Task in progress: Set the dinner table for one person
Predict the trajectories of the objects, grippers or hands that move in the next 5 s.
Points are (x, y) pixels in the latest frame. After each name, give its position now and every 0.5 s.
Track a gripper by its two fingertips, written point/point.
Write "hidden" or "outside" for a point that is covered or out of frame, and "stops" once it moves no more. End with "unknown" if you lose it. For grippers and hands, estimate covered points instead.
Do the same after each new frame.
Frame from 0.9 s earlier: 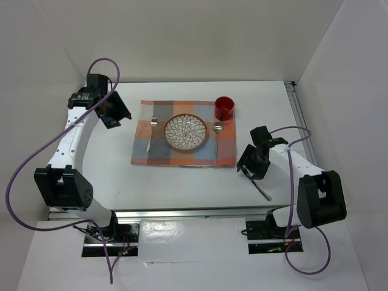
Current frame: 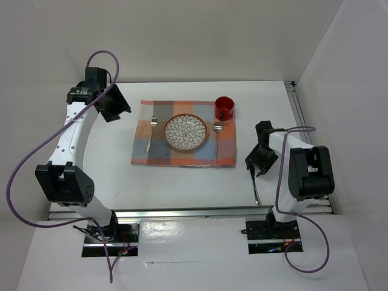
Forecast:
silver table knife: (255, 184) (255, 184) (247, 186) (245, 182) (246, 179) (248, 175) (251, 169) (243, 157) (229, 147) (224, 144) (224, 144)
robot's right gripper: (249, 168)/(259, 175) (248, 169)/(258, 178) (242, 180)/(248, 185) (247, 177)/(250, 179) (247, 172)/(254, 178) (243, 178)/(247, 180) (252, 171)/(255, 173) (243, 142)/(246, 143) (225, 141)/(228, 142) (223, 143)/(226, 144) (220, 129)/(236, 134)

